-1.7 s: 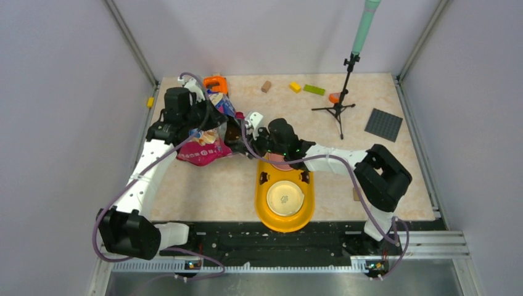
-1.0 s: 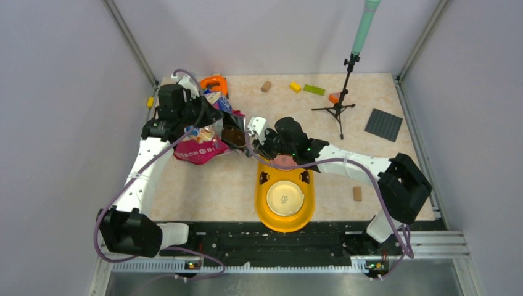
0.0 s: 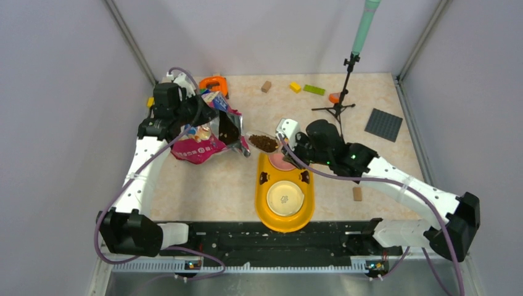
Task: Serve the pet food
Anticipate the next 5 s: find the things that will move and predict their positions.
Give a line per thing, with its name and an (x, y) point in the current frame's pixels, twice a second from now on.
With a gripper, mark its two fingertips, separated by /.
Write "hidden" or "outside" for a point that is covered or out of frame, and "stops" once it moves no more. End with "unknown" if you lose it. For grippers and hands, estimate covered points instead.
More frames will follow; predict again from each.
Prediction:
clear plastic scoop: (272, 146) (291, 155) (297, 159) (298, 159) (298, 159) (297, 160) (291, 161) (255, 151) (249, 157) (243, 157) (237, 155)
robot's left gripper: (217, 113)/(217, 113) (214, 114)/(214, 114) (214, 116)/(214, 116) (214, 119)/(214, 119) (213, 119)/(213, 119) (214, 119)/(214, 119) (218, 119)/(218, 119) (222, 122)/(222, 122) (232, 137)/(232, 137) stops
robot's right gripper: (285, 156)/(288, 151) (302, 169)/(306, 165) (305, 170)/(309, 166) (304, 167)/(309, 164) (307, 166)/(312, 163) (307, 171)/(312, 168) (295, 167)/(300, 163) (261, 158)/(265, 154) (257, 169)/(261, 166) (257, 167)/(262, 164) (244, 163)/(248, 161)

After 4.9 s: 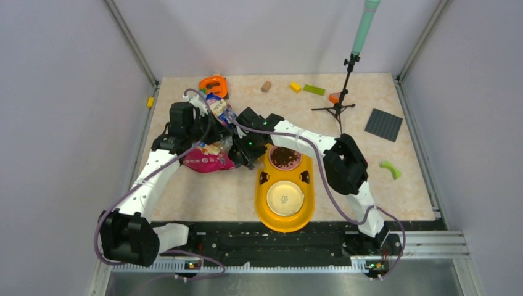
clear plastic scoop: (237, 155) (238, 152) (240, 149) (243, 148) (247, 147) (246, 149) (248, 152) (256, 155) (267, 158) (282, 168) (291, 180)
robot's left gripper: (233, 133)/(233, 133) (232, 131)/(232, 131) (230, 130)/(230, 130) (229, 129)/(229, 129) (228, 129)/(228, 129) (228, 130)/(228, 130) (227, 130)/(227, 130) (227, 129)/(227, 129) (225, 128)/(225, 128) stops
robot's right gripper: (246, 164)/(250, 162) (234, 160)/(238, 157) (235, 157)/(238, 154) (249, 160)/(252, 156) (258, 157)/(261, 152) (258, 158)/(260, 153) (257, 159)/(260, 154) (263, 161)/(266, 156) (273, 161)/(276, 156) (298, 178)/(301, 172) (304, 189)/(307, 184)

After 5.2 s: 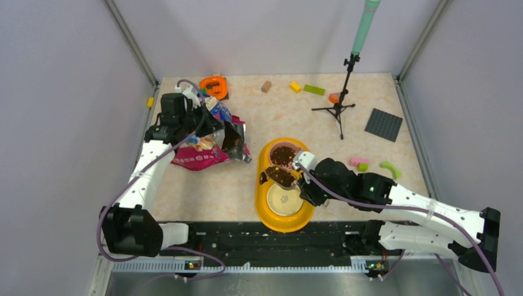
clear plastic scoop: (291, 183) (292, 186) (298, 200) (300, 204) (305, 206) (308, 207) (309, 209) (309, 210) (309, 212) (308, 214) (289, 198)
robot's right gripper: (301, 194)/(305, 189) (299, 198)/(303, 193) (305, 211)/(309, 207) (311, 215)/(315, 211) (315, 216)/(319, 211) (316, 217)/(320, 212) (316, 217)/(320, 212) (317, 218)/(321, 213) (316, 221)/(320, 216) (318, 224)/(322, 219) (295, 206)/(299, 201)

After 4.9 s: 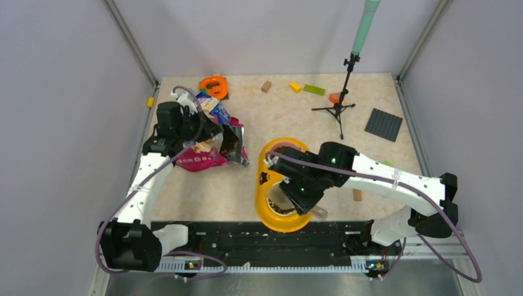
clear plastic scoop: (293, 202) (260, 175) (242, 162) (232, 158) (226, 155) (230, 150) (238, 147) (242, 144) (248, 145) (269, 149) (287, 155)
robot's left gripper: (222, 128)/(222, 128) (219, 131)/(219, 131) (220, 132)/(220, 132) (220, 134)/(220, 134) (217, 132)/(217, 132) (222, 131)/(222, 131) (224, 123)/(224, 123) (223, 118)/(223, 118) stops
robot's right gripper: (301, 211)/(305, 206) (263, 175)/(268, 171) (246, 174)/(251, 171) (237, 169)/(242, 167) (228, 162)/(232, 160) (235, 158)/(239, 156) (239, 154)/(243, 150) (250, 154)/(253, 150) (259, 157)/(262, 152) (275, 159)/(279, 155) (296, 166)/(301, 162)

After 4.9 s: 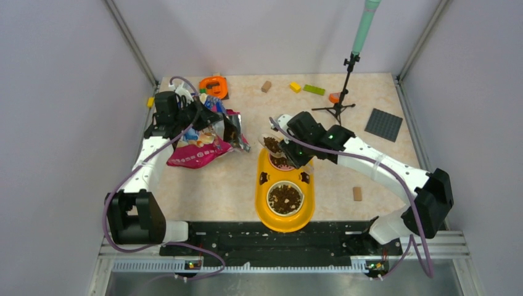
clear plastic scoop: (285, 153) (293, 161) (297, 164) (297, 164) (297, 166) (295, 166) (295, 165) (300, 166) (306, 166) (309, 167) (304, 165)
robot's right gripper: (291, 162)/(295, 158) (303, 173)/(307, 170) (304, 175)/(309, 172) (304, 174)/(310, 171) (299, 177)/(304, 174) (298, 179)/(303, 177) (296, 176)/(302, 175) (301, 176)/(307, 174) (309, 175)/(315, 174) (314, 177)/(320, 175) (310, 175)/(315, 171)

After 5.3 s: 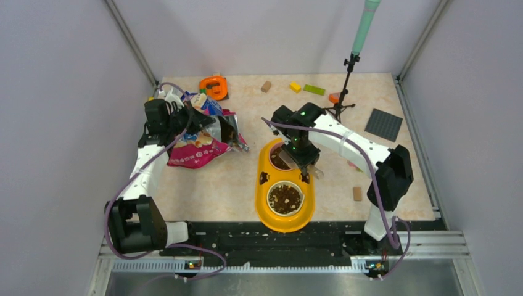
clear plastic scoop: (298, 164) (297, 161) (310, 139) (326, 152) (329, 156) stops
robot's left gripper: (215, 119)/(215, 119) (215, 119)/(215, 119) (209, 115)/(209, 115) (203, 107)/(203, 107) (202, 103)/(202, 103) (203, 102)/(203, 102) (203, 103)/(203, 103) (204, 106)/(204, 106) (205, 111)/(205, 111) (195, 116)/(209, 107) (194, 138)/(216, 143)
robot's right gripper: (306, 172)/(310, 168) (305, 168)/(309, 164) (314, 151)/(319, 148) (326, 154)/(332, 153) (322, 160)/(336, 157) (309, 137)/(328, 132) (262, 123)/(281, 109) (221, 128)/(234, 112) (214, 118)/(226, 106) (220, 116)/(221, 116) (229, 115)/(230, 115)

